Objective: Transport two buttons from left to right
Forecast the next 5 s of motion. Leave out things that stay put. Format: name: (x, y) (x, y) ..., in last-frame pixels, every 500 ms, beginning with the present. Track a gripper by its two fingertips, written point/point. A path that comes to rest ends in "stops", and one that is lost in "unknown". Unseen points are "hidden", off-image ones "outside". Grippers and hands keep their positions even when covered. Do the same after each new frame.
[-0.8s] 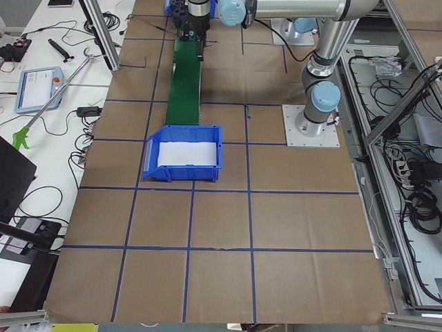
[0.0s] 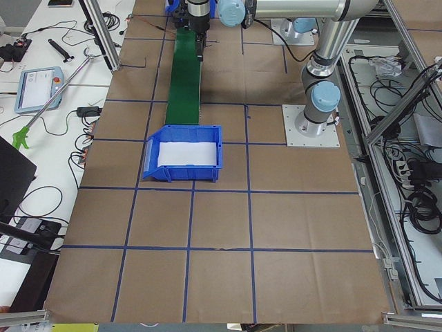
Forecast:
robot's right gripper: (188, 31)/(189, 27) outside outside outside (187, 1)/outside (187, 5)/(187, 1) (186, 3)/outside outside outside outside outside

